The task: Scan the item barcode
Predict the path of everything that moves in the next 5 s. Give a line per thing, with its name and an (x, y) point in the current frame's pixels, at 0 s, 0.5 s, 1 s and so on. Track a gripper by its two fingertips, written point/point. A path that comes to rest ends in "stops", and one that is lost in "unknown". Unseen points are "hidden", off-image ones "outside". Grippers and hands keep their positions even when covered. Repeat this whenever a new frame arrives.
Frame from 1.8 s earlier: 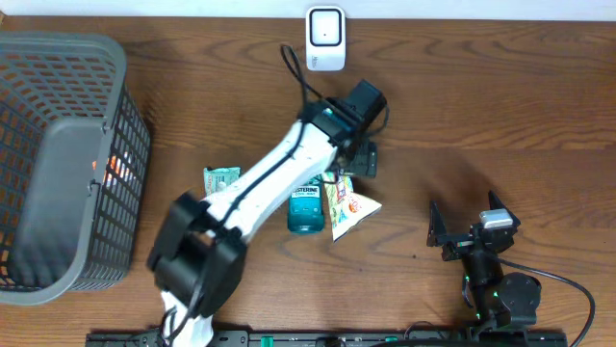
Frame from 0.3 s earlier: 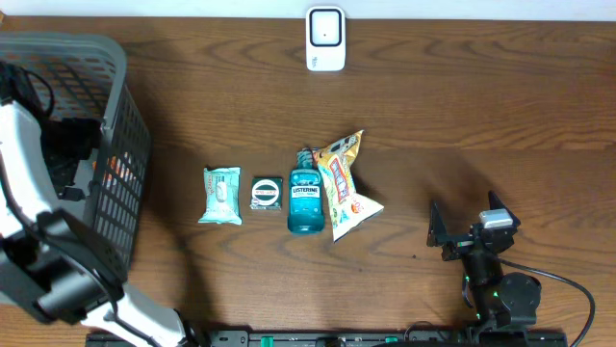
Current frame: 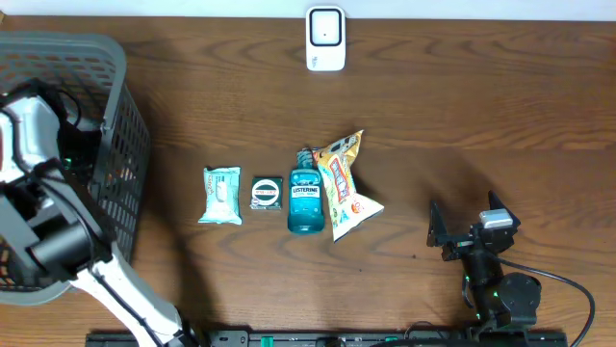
small orange tissue pack: hidden hidden hidden (90, 170) hidden hidden hidden hidden hidden hidden (403, 196)
robot's left gripper: (112, 198)/(126, 157) (126, 187)/(134, 163) (96, 183)/(104, 162) (71, 196)/(92, 155) (93, 193)/(114, 161) (96, 188)/(106, 174) (71, 141)/(79, 121) (226, 95)/(245, 82) (351, 133)/(370, 131) (374, 164)/(392, 163) (386, 175)/(409, 175)

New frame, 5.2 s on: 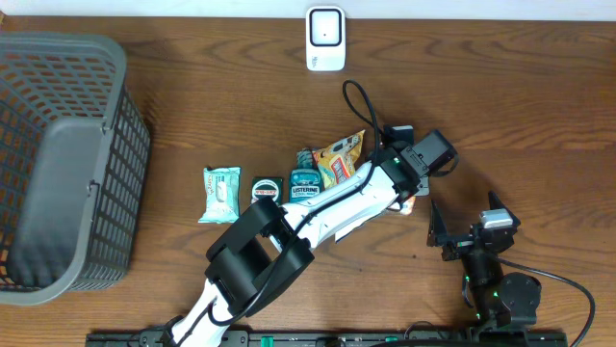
robot's left gripper: (387, 177)/(415, 176) (360, 142)/(406, 147) outside (161, 23)/(251, 38) (109, 109)/(201, 130) outside/(55, 182) outside/(16, 314) outside/(60, 239) (63, 226)/(126, 201) (144, 189)/(201, 186) (164, 196)/(215, 195)

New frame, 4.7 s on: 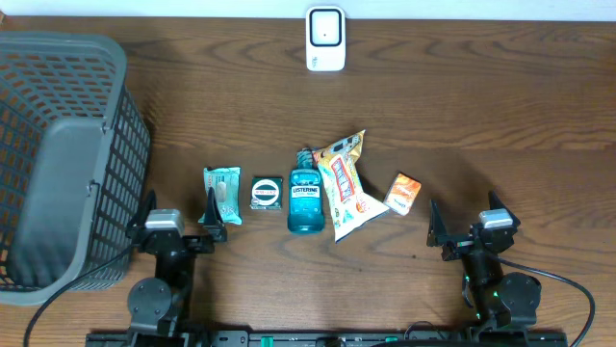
yellow and white snack bag: (347, 186) (347, 186) (347, 186) (347, 186) (347, 186) (347, 186) (347, 186) (351, 189) (362, 201) (362, 211) (355, 216)
robot's left gripper: (155, 191)/(209, 189) (166, 197)/(217, 197) stops
robot's right gripper: (434, 200)/(486, 192) (434, 200)/(486, 192) (430, 200)/(480, 192) (402, 221)/(423, 208) (406, 238)/(427, 210) (371, 168)/(415, 161) (331, 175)/(374, 157) (337, 189)/(360, 178) (351, 196)/(351, 196) (351, 214)/(351, 214) (338, 217)/(339, 217)

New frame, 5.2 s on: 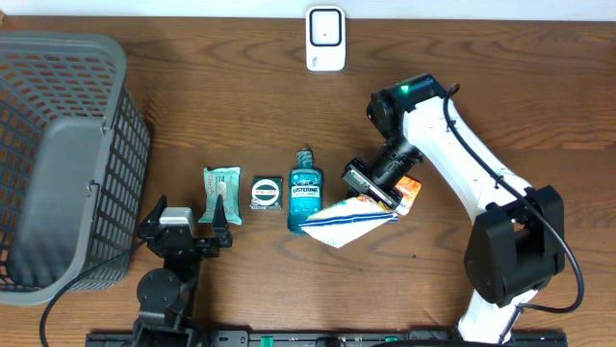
yellow and white snack bag: (353, 217) (354, 208) (364, 203) (367, 189) (365, 159) (366, 126) (350, 71) (334, 21) (335, 12) (377, 15) (541, 31)
robot's right gripper: (340, 222)/(340, 222) (349, 213)/(349, 213) (364, 213)/(364, 213) (367, 190)/(367, 191) (368, 160)/(368, 160) (375, 118)/(375, 119) (359, 40)/(359, 40) (343, 12)/(344, 12) outside (361, 8)/(361, 8) (543, 50)/(544, 50)

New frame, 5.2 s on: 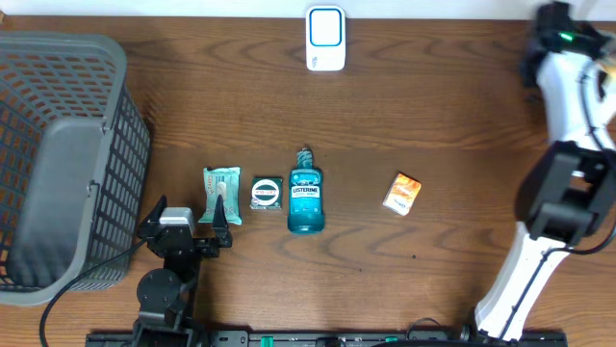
yellow and white snack bag: (604, 82) hidden hidden (613, 191) stops
small orange tissue pack: (402, 194) (402, 194) (402, 194) (402, 194) (402, 194) (402, 194) (402, 194) (391, 202) (376, 212) (361, 223) (353, 217)
robot's right gripper: (607, 96)/(607, 96) outside (574, 46)/(614, 82) (422, 107)/(468, 130) (381, 167)/(417, 179) (386, 171)/(415, 181) (387, 177)/(410, 185) (406, 202)/(406, 202) (387, 225)/(387, 225) (366, 219)/(366, 219) (361, 214)/(361, 214)

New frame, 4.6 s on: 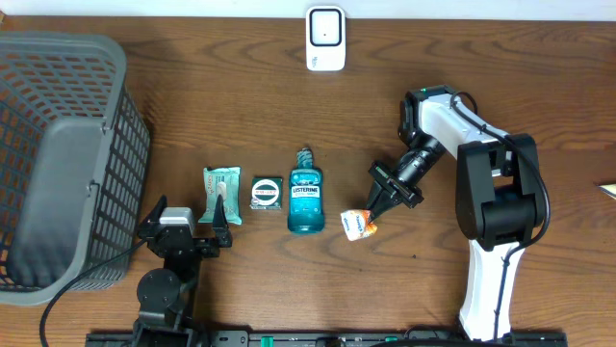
small orange tissue pack: (358, 225) (352, 215) (347, 207) (349, 207) (350, 200) (359, 176) (380, 127) (362, 97) (322, 62) (320, 24) (319, 12)
robot's right gripper: (366, 218)/(366, 218) (360, 214)/(360, 214) (359, 208)/(359, 208) (360, 208)/(360, 208) (355, 199)/(355, 199) (385, 193)/(385, 193) (404, 111)/(404, 111) (376, 86)/(376, 86) (334, 58)/(334, 58) (325, 15)/(325, 15) (332, 6)/(332, 6)

